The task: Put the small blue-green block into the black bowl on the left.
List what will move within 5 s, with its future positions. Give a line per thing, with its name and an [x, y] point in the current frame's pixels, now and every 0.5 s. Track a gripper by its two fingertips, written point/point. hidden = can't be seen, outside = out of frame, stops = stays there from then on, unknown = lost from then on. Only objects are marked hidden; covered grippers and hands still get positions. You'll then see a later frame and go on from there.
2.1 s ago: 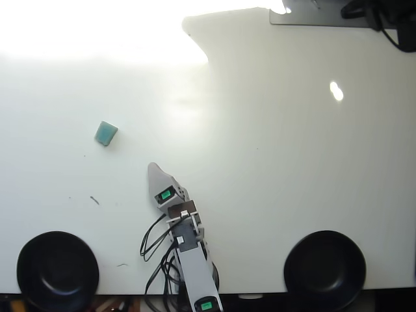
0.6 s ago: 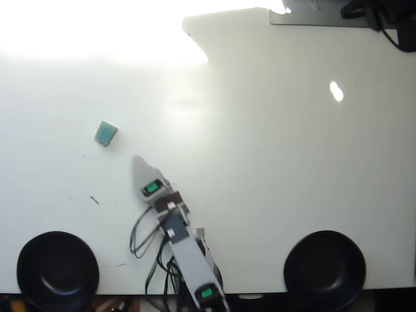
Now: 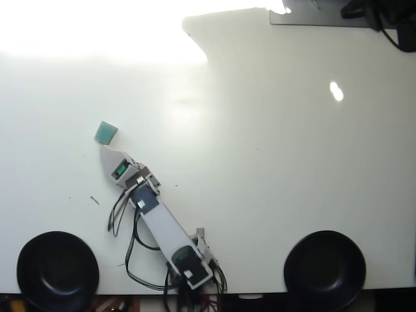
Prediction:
small blue-green block: [106, 133] [106, 133] [106, 133] [106, 133] [105, 133] [104, 131] [107, 130] [90, 149] [63, 201] [46, 255] [47, 279]
gripper: [102, 138]/[122, 157] [87, 134]/[110, 151] [84, 130]/[106, 148] [93, 116]/[115, 136] [85, 115]/[107, 133] [85, 117]/[104, 132] [96, 124]/[106, 131] [74, 142]/[85, 147] [38, 207]/[50, 205] [23, 270]/[31, 260] [34, 291]/[38, 278]

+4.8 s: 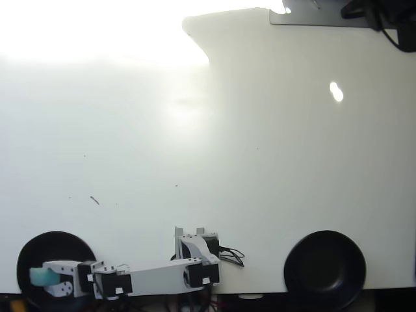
small blue-green block: [45, 277] [49, 282] [54, 274] [58, 265] stops
gripper: [29, 286]/[35, 274] [36, 293]/[41, 280] [34, 299]/[42, 279] [25, 243]/[42, 228] [86, 157]/[100, 163] [164, 146]/[169, 164] [178, 151]/[180, 169] [188, 158]/[185, 177] [184, 160]/[182, 183] stops

